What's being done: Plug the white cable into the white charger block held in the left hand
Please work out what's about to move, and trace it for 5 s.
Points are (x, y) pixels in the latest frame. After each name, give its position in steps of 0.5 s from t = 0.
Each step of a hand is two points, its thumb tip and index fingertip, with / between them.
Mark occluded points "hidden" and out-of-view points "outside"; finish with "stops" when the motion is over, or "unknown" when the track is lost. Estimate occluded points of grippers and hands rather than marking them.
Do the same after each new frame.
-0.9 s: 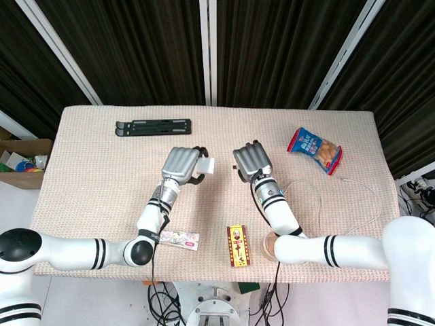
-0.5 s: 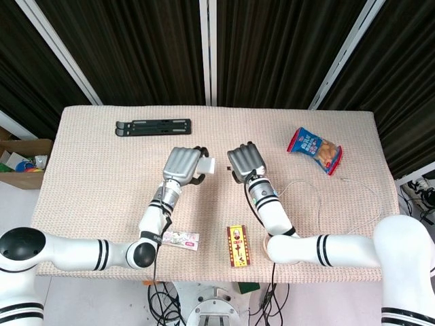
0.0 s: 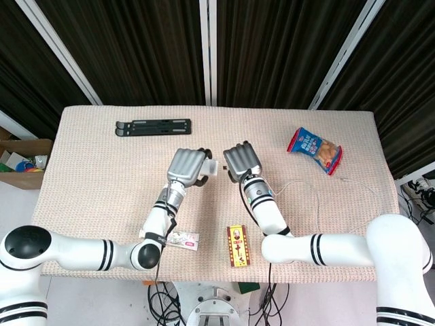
white cable: (318, 202) (318, 200) (317, 200) (316, 199) (316, 199) (315, 199) (314, 199) (314, 200) (313, 200) (312, 200) (309, 200)
right robot hand: (229, 170)/(228, 164) (226, 171)/(226, 164) (225, 171)/(225, 164) (223, 171)/(223, 163) (222, 170)/(222, 162) (222, 170)/(222, 162) (226, 170)/(225, 163) (226, 170)/(226, 163) (225, 171)/(224, 164) (230, 181)/(222, 147) (262, 182)/(256, 136)

